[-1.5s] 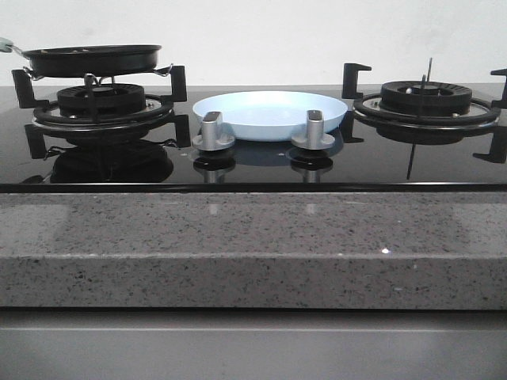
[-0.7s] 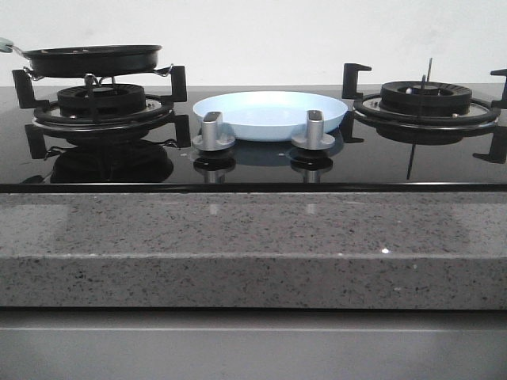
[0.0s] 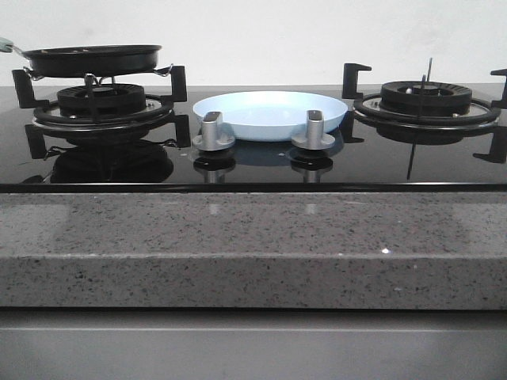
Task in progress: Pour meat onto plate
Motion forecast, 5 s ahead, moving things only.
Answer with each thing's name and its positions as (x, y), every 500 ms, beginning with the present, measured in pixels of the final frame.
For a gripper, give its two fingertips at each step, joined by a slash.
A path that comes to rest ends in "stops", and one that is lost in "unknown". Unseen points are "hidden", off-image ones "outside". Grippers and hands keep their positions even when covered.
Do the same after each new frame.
light blue plate: (270, 115) (270, 115) (270, 115) (270, 115) (270, 115) (270, 115) (270, 115) (269, 115) (268, 104) (276, 37) (264, 75)
robot's right gripper: outside outside outside outside outside (424, 2)/(468, 5) (340, 66)/(366, 67) (317, 106)/(339, 108) (324, 96)/(327, 96) (343, 23)/(345, 23) (342, 51)/(344, 52)

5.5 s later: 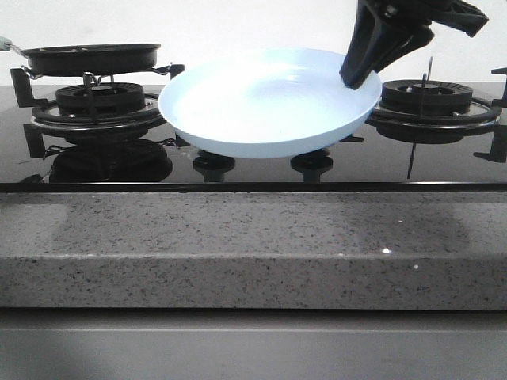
black frying pan: (91, 61) (91, 61) (91, 61) (91, 61) (91, 61) (92, 60) (105, 44) (135, 8) (182, 14) (222, 20) (231, 17)
brown meat pieces: hidden hidden hidden hidden hidden hidden (89, 52) hidden (208, 32) (232, 60) (252, 100)

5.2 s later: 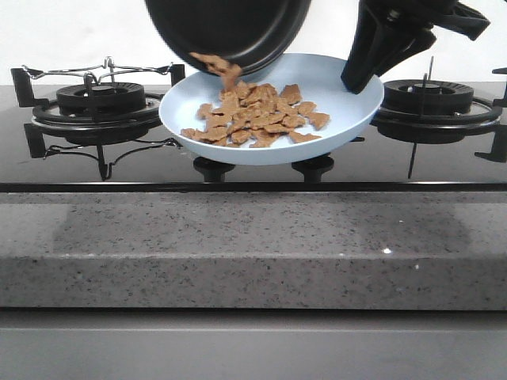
black frying pan: (227, 16) (225, 4) (144, 2) (101, 14) (103, 54) (99, 57) stops
robot's left gripper: outside outside outside outside outside outside outside/(3, 42) outside outside outside outside

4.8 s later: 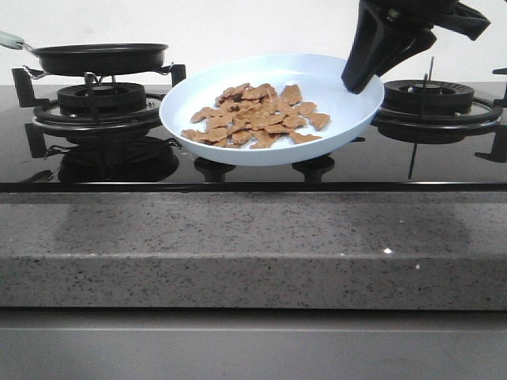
light blue plate: (271, 109) (265, 103) (258, 46) (267, 106) (269, 114) stops
brown meat pieces: (254, 116) (248, 108) (242, 49) (256, 107) (259, 113) stops
robot's right gripper: (352, 80)/(355, 81) (348, 76)/(350, 76) (329, 39)/(331, 40) (332, 99)/(334, 100) (346, 74)/(359, 79) (378, 16)/(378, 16) outside outside stops

